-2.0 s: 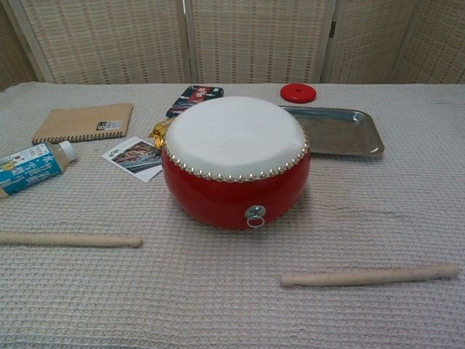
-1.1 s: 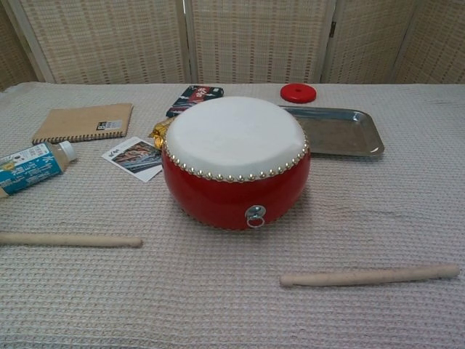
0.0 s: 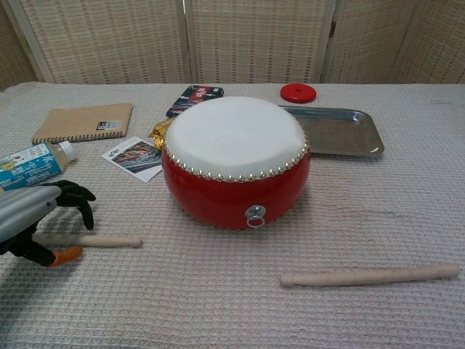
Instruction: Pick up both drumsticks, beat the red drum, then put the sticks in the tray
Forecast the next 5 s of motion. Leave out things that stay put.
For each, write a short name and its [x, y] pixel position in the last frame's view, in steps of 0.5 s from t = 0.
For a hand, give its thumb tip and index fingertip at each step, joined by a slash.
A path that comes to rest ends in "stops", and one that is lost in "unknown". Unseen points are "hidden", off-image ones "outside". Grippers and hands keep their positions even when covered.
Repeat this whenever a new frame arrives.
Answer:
wooden drumstick: [67, 240] [67, 241] [65, 196] [35, 154] [26, 180] [17, 191] [8, 212] [6, 228] [9, 222] [20, 189] [6, 159]
left robot hand: [81, 250]/[90, 228] [87, 249]/[91, 237] [77, 196]/[83, 186] [36, 140]/[42, 133] [27, 142]/[40, 134] [30, 150]/[28, 144] [37, 177]/[21, 167] [50, 205]/[25, 193] [64, 227]/[26, 223] [68, 223]/[22, 228] [39, 194]/[6, 201]

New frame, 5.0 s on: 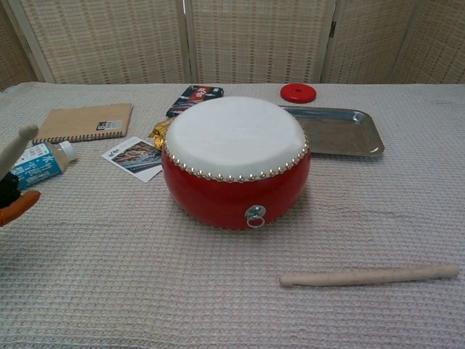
wooden drumstick: [6, 159] [4, 110] [2, 123] hidden hidden [3, 129] [5, 141] [6, 147] [4, 149] stops
wooden drumstick: [370, 276] [370, 276] [370, 276] [375, 249] [387, 173] [425, 135] [431, 150] [432, 154] [429, 157] [400, 137] [373, 144]
right robot hand: outside [407, 278]/[385, 250] [347, 289]/[331, 270] [347, 260]/[336, 244] [389, 166]/[381, 145] [434, 125]/[422, 115] [435, 127]/[416, 119] [413, 145]/[408, 137] [373, 163]/[398, 161] [349, 182]/[396, 175] [341, 178]/[384, 182]

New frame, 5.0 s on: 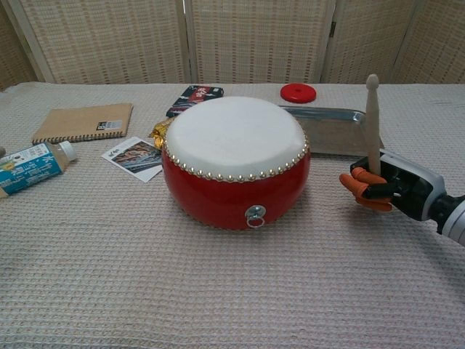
wooden drumstick: [2, 152] [6, 159] [15, 120] [70, 57] [131, 105] [136, 100] [141, 102] [153, 120] [159, 110] [166, 124] [151, 84]
wooden drumstick: [373, 144] [363, 159] [376, 97] [341, 79] [322, 38] [324, 75] [325, 86] [314, 66] [312, 86] [301, 79] [310, 108]
left robot hand: outside outside [20, 140]/[0, 135] [70, 85]/[36, 74] [119, 123]/[94, 113] [121, 118]/[98, 108] [123, 118]/[102, 108] [132, 131]/[114, 125] [136, 116]/[117, 113] [141, 127]/[125, 124] [129, 89]/[110, 87]
right robot hand: [341, 178]/[384, 182] [349, 179]/[389, 182] [370, 116]/[416, 108] [355, 87]/[379, 76] [335, 51]/[362, 37] [340, 83]/[361, 71] [341, 93]/[362, 82] [328, 77]/[351, 65] [329, 98]/[347, 87] [318, 89]/[339, 77] [328, 118]/[345, 108]

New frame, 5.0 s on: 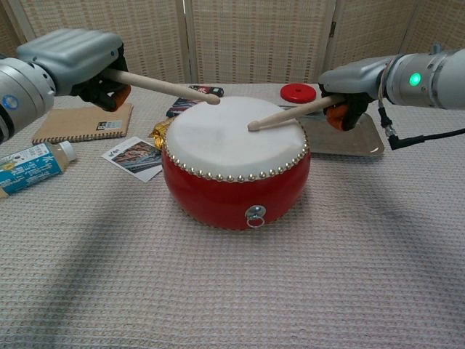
wooden drumstick: [151, 84] [157, 113] [155, 111] [146, 90] [153, 114] [127, 71] [108, 70] [86, 66] [74, 63] [84, 62] [121, 65]
wooden drumstick: [310, 108] [313, 60] [308, 87] [310, 104] [311, 69] [325, 97] [366, 74] [349, 105] [335, 126] [325, 123] [325, 113]
left robot hand: [129, 89]/[110, 87] [135, 114]/[118, 113] [134, 113]/[116, 111] [124, 93]/[106, 92] [131, 118]/[114, 116] [105, 77]/[84, 76] [89, 78]/[66, 76] [70, 74]/[45, 74] [58, 71]/[33, 71] [67, 71]/[42, 70] [102, 73]/[78, 72]
right robot hand: [328, 118]/[345, 108] [332, 72]/[355, 59] [328, 94]/[348, 82] [328, 113]/[346, 103] [330, 78]/[353, 66] [341, 107]/[359, 97] [381, 88]/[402, 76] [366, 114]/[379, 104] [348, 129]/[353, 117] [335, 128]/[333, 107] [328, 101]/[318, 76]

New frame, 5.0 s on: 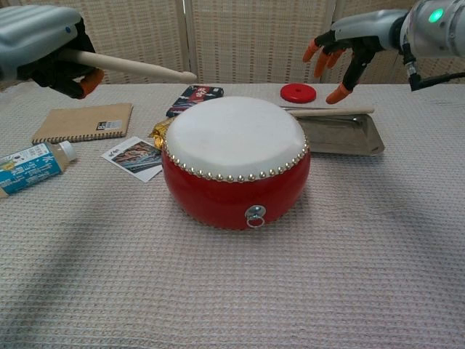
wooden drumstick: [121, 65] [166, 79] [195, 73] [210, 81] [217, 87] [220, 89] [226, 85] [229, 81] [229, 85] [233, 85] [284, 75]
left robot hand: [102, 73]/[78, 72] [141, 87]/[121, 79] [163, 80]/[145, 73] [177, 85]/[160, 79] [183, 88]/[167, 81] [185, 87]/[170, 81] [186, 92]/[173, 86] [183, 93]/[174, 86] [182, 101]/[197, 57] [178, 100]/[205, 31] [153, 87]/[179, 13]
right robot hand: [328, 101]/[318, 76] [319, 72]/[303, 50] [245, 111]/[225, 76] [211, 108]/[203, 74] [201, 102]/[201, 74] [203, 101]/[208, 77] [202, 96]/[209, 71] [208, 95]/[217, 69] [214, 100]/[221, 74] [224, 102]/[230, 76] [282, 93]/[288, 67]

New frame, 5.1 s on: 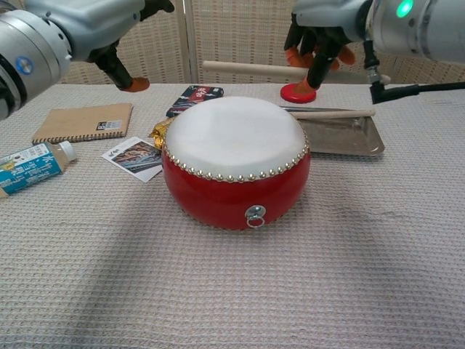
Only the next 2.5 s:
wooden drumstick: [296, 73] [366, 79] [368, 109] [343, 123] [333, 115] [333, 115]
left robot hand: [147, 84]/[172, 9] [109, 84]/[128, 7] [81, 91]/[96, 12] [62, 89]/[74, 9] [38, 87]/[47, 6] outside
right robot hand: [296, 91]/[302, 65] [361, 94]/[368, 72] [368, 118]/[369, 101] [356, 130]/[351, 112] [358, 124]/[351, 99] outside

